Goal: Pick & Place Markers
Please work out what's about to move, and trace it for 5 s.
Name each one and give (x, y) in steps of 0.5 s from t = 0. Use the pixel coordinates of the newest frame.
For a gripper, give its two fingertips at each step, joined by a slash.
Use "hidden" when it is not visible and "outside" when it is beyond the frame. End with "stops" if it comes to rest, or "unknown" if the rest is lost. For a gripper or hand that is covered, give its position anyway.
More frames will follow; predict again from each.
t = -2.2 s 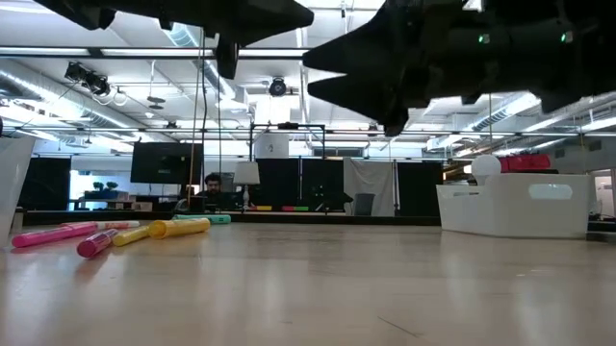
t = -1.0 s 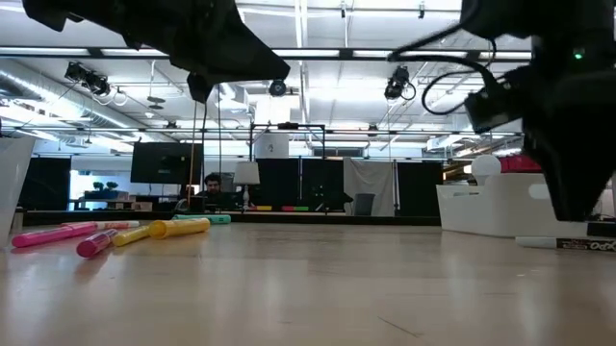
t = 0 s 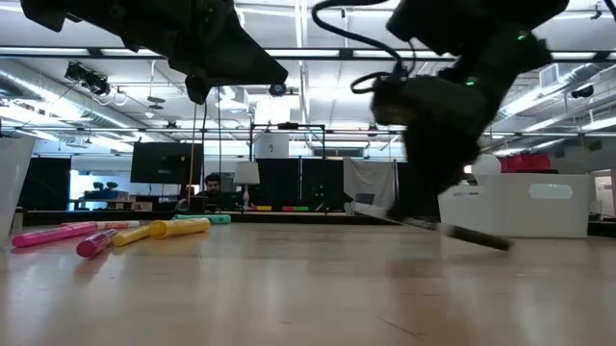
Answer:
black Expo marker: (428, 226) (416, 231) (403, 237) (437, 191) (500, 111) hidden hidden hidden hidden hidden hidden
robot's left gripper: (286, 79)/(286, 77) (285, 79)/(286, 78) (282, 87)/(283, 85) (282, 87)/(283, 86) (281, 87)/(282, 86) (280, 88)/(281, 87) (285, 87)/(286, 85) (286, 86)/(287, 84) (286, 86)/(287, 84) (278, 87)/(279, 85) (156, 147)/(157, 147)
robot's right gripper: (400, 222)/(401, 223) (357, 244)/(360, 245) (394, 257)/(395, 253) (418, 266)/(419, 266) (520, 114)/(516, 116) outside outside outside outside/(578, 39) (366, 90)/(372, 100) (357, 101)/(363, 114)

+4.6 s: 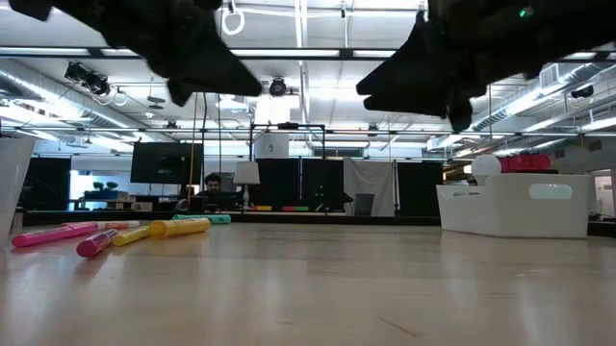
red and white marker: (100, 226) (100, 226) (100, 226) (96, 225) (155, 173) (242, 64) (272, 37) (287, 33) (298, 31) hidden hidden
robot's left gripper: (262, 91)/(262, 89) (129, 164)/(132, 164) (94, 217)/(119, 214) (108, 227)/(114, 227) (173, 185)/(176, 183) (262, 39)/(264, 34) (325, 7)/(328, 1) outside outside (271, 23)/outside (274, 45)/(283, 27)
robot's right gripper: (358, 91)/(365, 104) (357, 102)/(363, 114) (358, 105)/(364, 117) (359, 107)/(364, 118) (360, 110)/(365, 121) (332, 50)/(338, 73) (250, 12)/(265, 43) (259, 10)/(263, 18) (288, 64)/(289, 66) outside/(612, 55) outside

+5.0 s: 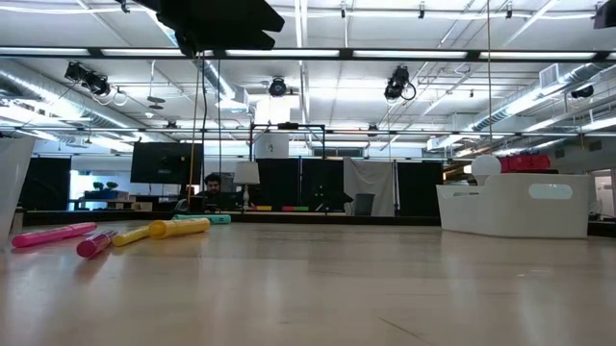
thin yellow highlighter: (138, 234) (138, 234) (138, 234) (138, 234) (138, 234) (138, 234) (138, 234) (135, 234) (122, 234) (145, 225) (177, 122)
thick orange-yellow marker: (179, 227) (179, 227) (179, 227) (179, 227) (179, 227) (179, 227) (179, 227) (184, 227) (207, 228) (232, 228) (266, 228)
thick magenta marker: (97, 243) (97, 243) (97, 243) (97, 243) (97, 243) (97, 243) (97, 243) (92, 243) (65, 244) (34, 240) (27, 239)
robot's left gripper: (274, 45)/(283, 27) (277, 49)/(287, 31) (277, 49)/(287, 31) (277, 50)/(287, 31) (277, 49)/(287, 31) (241, 104)/(251, 98) (141, 187)/(160, 184) (144, 222)/(170, 220) (146, 232)/(166, 232) (182, 219)/(190, 219) (235, 135)/(240, 133)
robot's right gripper: outside outside outside outside outside (438, 42)/(441, 40) (298, 110)/(314, 119) (294, 111)/(313, 122) stops

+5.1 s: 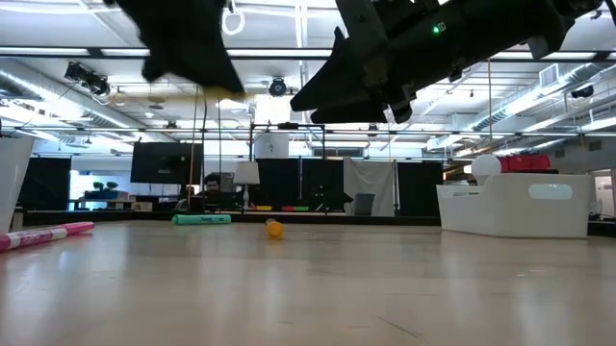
thin yellow highlighter: (183, 97) (8, 12) hidden hidden hidden hidden hidden hidden hidden hidden hidden
thick orange-yellow marker: (273, 228) (302, 229) (335, 229) (372, 230) (405, 230) (426, 226) (424, 218) (423, 212) hidden hidden hidden
robot's left gripper: (236, 99)/(240, 95) (5, 17)/(1, 2) outside outside (40, 57)/(25, 33) (158, 33)/(163, 21) (159, 36)/(164, 23) (156, 41)/(160, 29) (157, 52)/(161, 43) (161, 52)/(166, 43) (164, 54)/(169, 45)
robot's right gripper: (293, 107)/(312, 119) (291, 105)/(310, 118) (291, 105)/(310, 118) (308, 166)/(328, 174) (356, 166)/(375, 171) (407, 231)/(430, 226) (411, 237)/(420, 236) (389, 166)/(393, 167) (467, 123)/(472, 124) (468, 199)/(473, 201) (466, 206)/(473, 207)

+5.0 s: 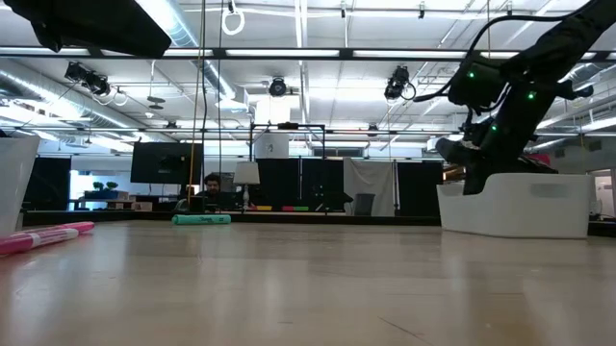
thin pink highlighter: (51, 233) (51, 233) (51, 233) (51, 233) (51, 233) (51, 233) (51, 233) (56, 232) (77, 228) (113, 141) hidden
robot's left gripper: (164, 54)/(169, 45) (164, 54)/(169, 45) (163, 54)/(169, 45) (162, 53)/(167, 44) (118, 125)/(124, 124) (95, 150)/(111, 153) (96, 164)/(113, 168) (65, 235)/(87, 237) (102, 229)/(109, 230) (145, 144)/(148, 144) (46, 12)/(48, 3)
robot's right gripper: (466, 206)/(473, 207) (466, 208)/(476, 210) (461, 185)/(480, 190) (386, 39)/(392, 53) (353, 71)/(355, 84) (355, 134)/(359, 143) (350, 120)/(353, 130) (349, 120)/(353, 129) (349, 119)/(352, 128) (347, 113)/(350, 123) (346, 109)/(349, 119)

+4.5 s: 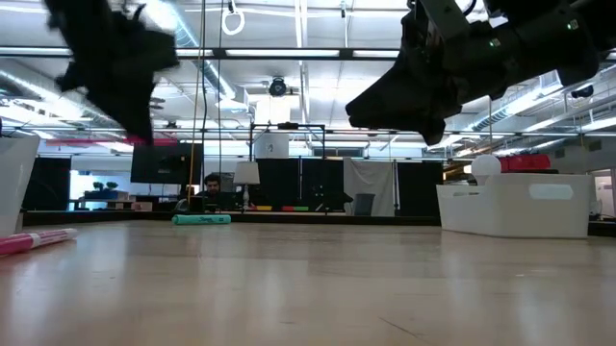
thick magenta marker: (33, 240) (33, 240) (33, 240) (33, 240) (33, 240) (33, 240) (33, 240) (30, 241) (34, 242) (47, 242) (80, 242)
robot's left gripper: (145, 144)/(148, 144) (46, 12)/(48, 3) outside outside outside outside (99, 145)/(115, 137) (57, 228)/(80, 224) (49, 244)/(71, 240) (82, 242)/(97, 239) (137, 224)/(145, 221)

